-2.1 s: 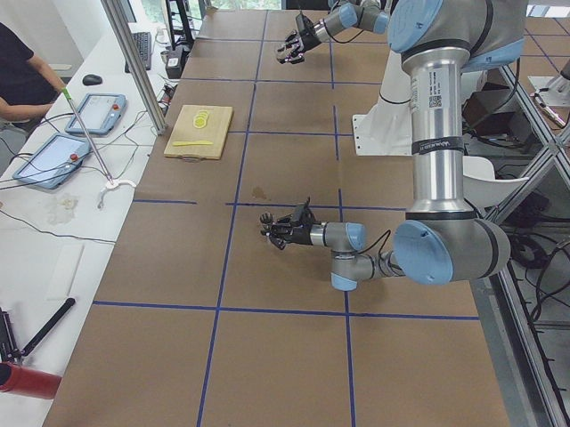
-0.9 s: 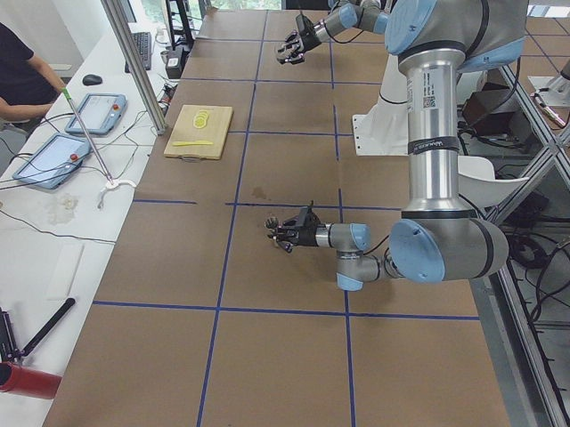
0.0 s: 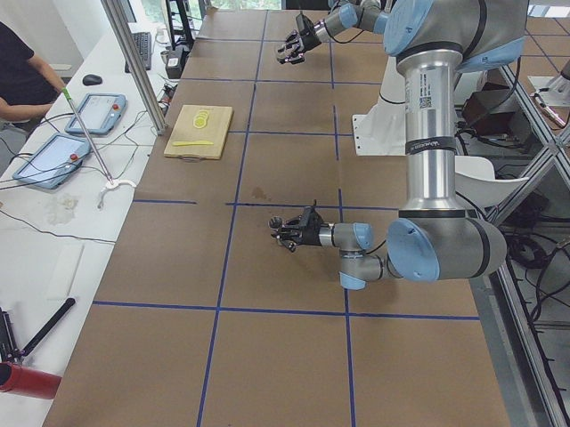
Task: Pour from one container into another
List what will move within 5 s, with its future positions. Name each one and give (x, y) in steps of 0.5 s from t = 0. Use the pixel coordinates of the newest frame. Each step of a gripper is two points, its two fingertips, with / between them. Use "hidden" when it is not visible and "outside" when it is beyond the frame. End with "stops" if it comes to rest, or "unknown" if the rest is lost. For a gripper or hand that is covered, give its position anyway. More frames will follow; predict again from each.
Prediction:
small clear glass: (282, 55) (282, 55) (282, 55) (282, 55) (283, 56) (285, 58) (288, 63) (290, 66) (290, 70) (291, 73) (292, 76)
robot's left gripper: (272, 235)/(274, 230) (271, 240)/(277, 225) (274, 244)/(282, 224) (282, 244)/(292, 223) (295, 247)/(307, 226) (310, 267)/(323, 246) (290, 287)/(306, 267) (251, 296)/(267, 273) (228, 287)/(241, 262) (217, 283)/(228, 256) (216, 282)/(226, 254)
robot's right gripper: (278, 62)/(277, 53) (278, 62)/(277, 53) (278, 62)/(277, 52) (279, 61)/(277, 52) (279, 62)/(277, 53) (280, 64)/(279, 56) (283, 69)/(283, 61) (285, 72)/(285, 65) (283, 77)/(283, 71) (285, 80)/(285, 74) (288, 83)/(287, 77)

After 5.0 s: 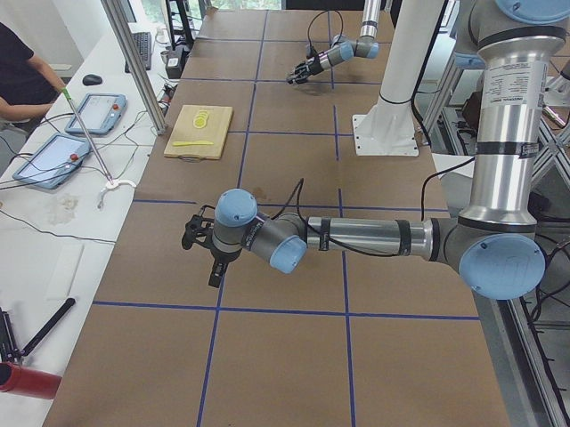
robot's right gripper: (287, 83)/(287, 77) (289, 84)/(289, 78) (290, 82)/(290, 76) (291, 80)/(291, 75) (291, 80)/(291, 75) (293, 81)/(293, 72) (299, 80)/(298, 71) (310, 73)/(307, 64) (312, 67)/(310, 58) (308, 59)/(305, 51) (299, 45)/(296, 38)

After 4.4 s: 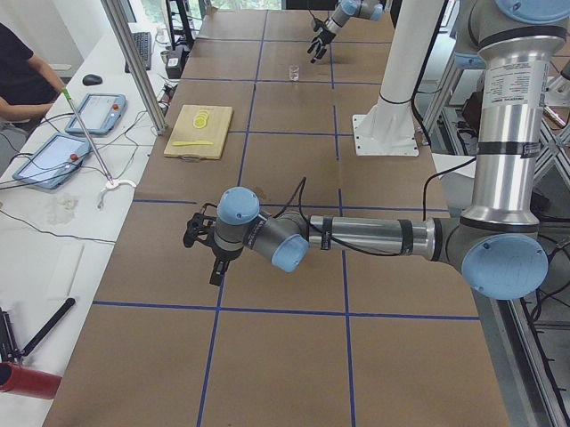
robot's left gripper: (217, 281)/(228, 254) (217, 284)/(230, 257) (214, 297)/(228, 269) (212, 302)/(227, 273) (206, 305)/(221, 272) (211, 306)/(226, 274) (228, 321)/(240, 289) (247, 325)/(258, 294) (252, 326)/(261, 294) (254, 322)/(262, 291) (253, 322)/(263, 290)
robot's right gripper: (309, 61)/(306, 53) (301, 49)/(298, 41) (289, 28)/(286, 22) (278, 11)/(275, 5) (277, 9)/(274, 4) (277, 13)/(275, 8) (278, 15)/(276, 10) (280, 20)/(279, 14) (284, 19)/(282, 13) stops

